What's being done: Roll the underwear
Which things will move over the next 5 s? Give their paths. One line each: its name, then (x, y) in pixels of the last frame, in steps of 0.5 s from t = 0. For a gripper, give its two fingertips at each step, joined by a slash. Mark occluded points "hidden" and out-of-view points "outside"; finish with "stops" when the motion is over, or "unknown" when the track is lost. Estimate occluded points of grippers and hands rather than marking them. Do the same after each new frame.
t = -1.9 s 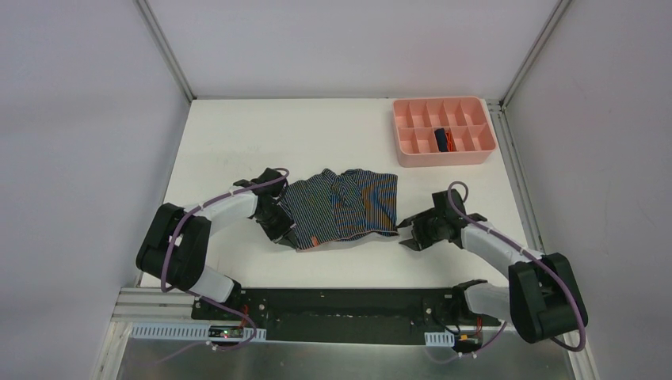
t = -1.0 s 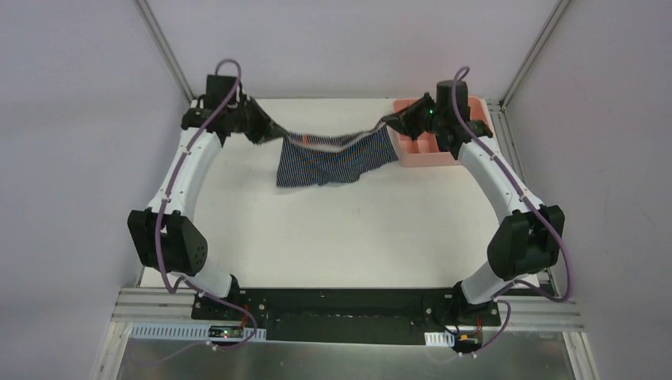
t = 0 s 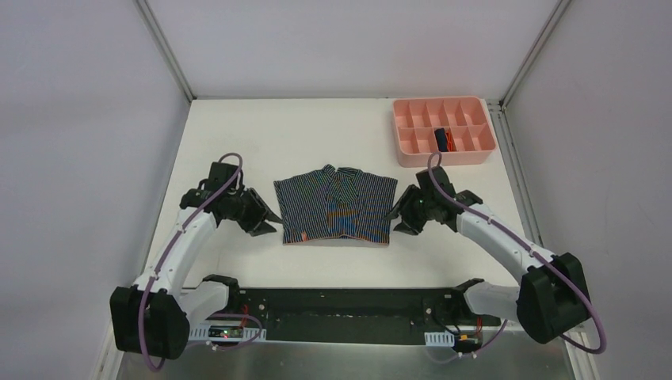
dark striped underwear: (336, 207) (336, 207) (337, 209) (343, 216) stops
robot's left gripper: (275, 228)/(281, 221) (290, 223)/(290, 222) (291, 236)/(292, 235) (289, 200)/(290, 199) (306, 219)/(308, 219) (299, 230)/(301, 230) (302, 221)/(305, 220) (317, 232)/(326, 231) (330, 240)/(344, 245) (339, 257)/(351, 269) (347, 266)/(355, 277)
robot's right gripper: (385, 219)/(394, 227) (388, 203)/(388, 203) (388, 213)/(388, 213) (394, 240)/(394, 240) (393, 212)/(396, 213) (395, 226)/(398, 228) (400, 231)/(406, 235) (403, 232)/(409, 238) (406, 246)/(411, 255) (402, 235)/(406, 243) (401, 234)/(405, 242)

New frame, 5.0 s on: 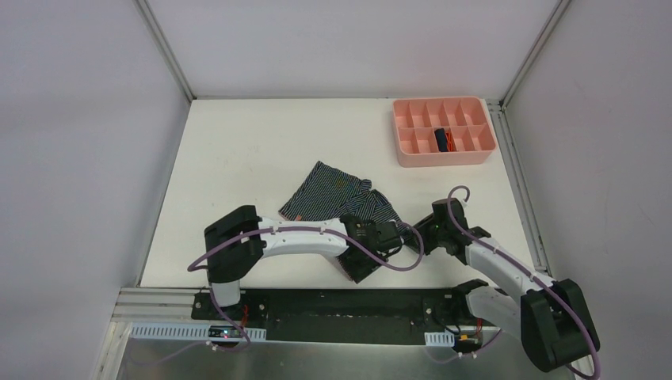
dark striped underwear: (348, 219) (348, 219) (348, 219) (345, 215) (341, 210) (336, 207) (330, 203) (326, 198) (320, 198) (315, 199) (314, 200)
robot's left gripper: (348, 266)/(356, 277) (351, 271)/(356, 280) (352, 271)/(353, 272) (355, 269)/(355, 270) (351, 249)/(352, 250) (328, 234)/(329, 234) (314, 222)/(316, 222) (303, 212)/(304, 212) (291, 223)/(293, 223) (287, 227)/(288, 227) (270, 218)/(285, 214)
robot's right gripper: (401, 234)/(405, 242) (402, 234)/(407, 242) (404, 235)/(407, 242) (407, 236)/(407, 236) (398, 197)/(398, 197) (361, 176)/(361, 176) (343, 162)/(343, 162) (332, 153)/(332, 153) (314, 152)/(314, 152) (306, 159)/(306, 159) (306, 148)/(315, 156)

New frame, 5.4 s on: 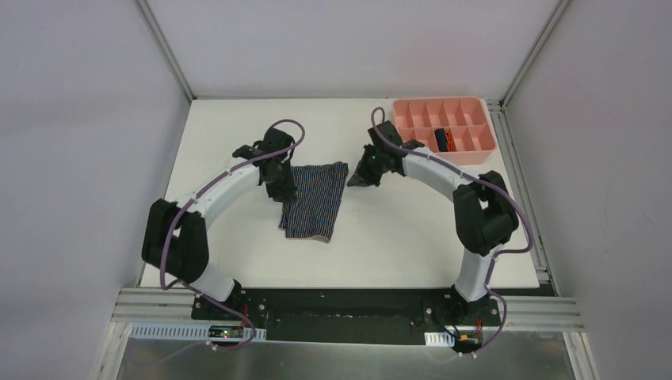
dark striped underwear: (314, 200) (314, 206) (314, 213) (320, 216) stops
robot's left gripper: (289, 200)/(293, 199) (291, 190)/(294, 189) (286, 217)/(288, 216) (277, 218)/(282, 216) (281, 223)/(290, 219) (285, 225)/(292, 222) (286, 226)/(293, 223) (288, 222)/(293, 220) stops
robot's right gripper: (349, 184)/(349, 184) (327, 224)/(327, 224) (345, 231)/(345, 231) (365, 208)/(366, 208) (354, 237)/(358, 236) (356, 237)/(360, 236) stops

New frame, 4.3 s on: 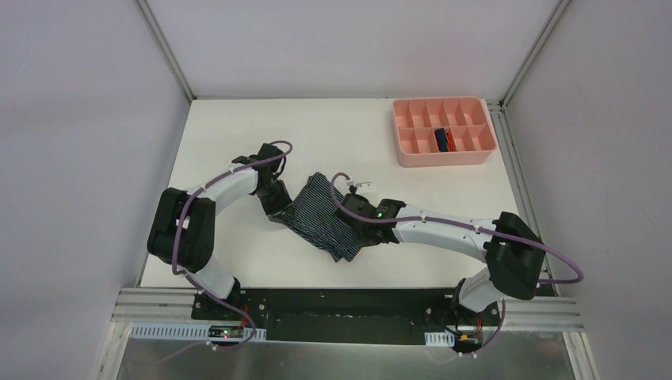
robot's right gripper: (361, 240)/(365, 239) (360, 239)/(364, 239) (359, 239)/(363, 239) (358, 239)/(362, 239) (358, 239)/(362, 239) (356, 241)/(360, 241) (356, 241)/(360, 241) (356, 241)/(360, 241) (354, 242)/(359, 241) (340, 256)/(350, 252) (345, 256)/(350, 254)

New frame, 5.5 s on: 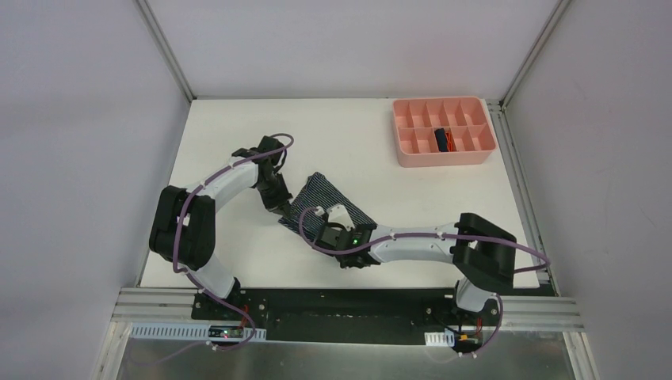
dark striped underwear: (324, 217) (320, 219) (315, 221) (307, 226) (301, 230) (299, 231) (299, 232) (302, 228) (306, 222) (310, 220) (312, 220)
robot's left gripper: (289, 215)/(290, 215) (285, 204)/(286, 203) (280, 202)/(281, 202) (275, 190)/(277, 190) (260, 210)/(265, 208) (259, 201)/(267, 196) (278, 233)/(279, 232) (275, 237)/(276, 237) (270, 222)/(280, 215) (263, 236)/(279, 226) (266, 239)/(281, 228)
robot's right gripper: (352, 254)/(352, 254) (345, 238)/(345, 238) (338, 244)/(338, 244) (323, 238)/(323, 238) (289, 273)/(298, 263) (331, 237)/(332, 237) (327, 252)/(327, 252) (330, 253)/(330, 253) (338, 230)/(346, 227) (319, 254)/(331, 245) (326, 258)/(338, 249)

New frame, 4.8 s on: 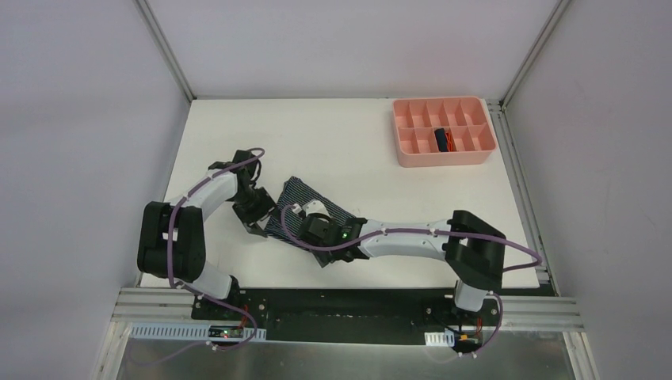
robot's left gripper: (266, 235)/(280, 224) (268, 238)/(280, 229) (272, 233)/(273, 232) (272, 232)/(273, 231) (272, 223)/(273, 222) (277, 206)/(278, 205) (282, 193)/(283, 192) (293, 182)/(294, 181) (290, 203)/(291, 202) (289, 209)/(290, 208) (289, 209)/(290, 208)
robot's right gripper: (322, 255)/(335, 247) (326, 258)/(336, 251) (326, 258)/(337, 250) (332, 253)/(332, 253) (338, 257)/(338, 257) (338, 255)/(338, 255) (336, 246)/(336, 246) (341, 238)/(342, 238) (336, 252)/(346, 247) (326, 255)/(337, 248) (329, 253)/(334, 249)

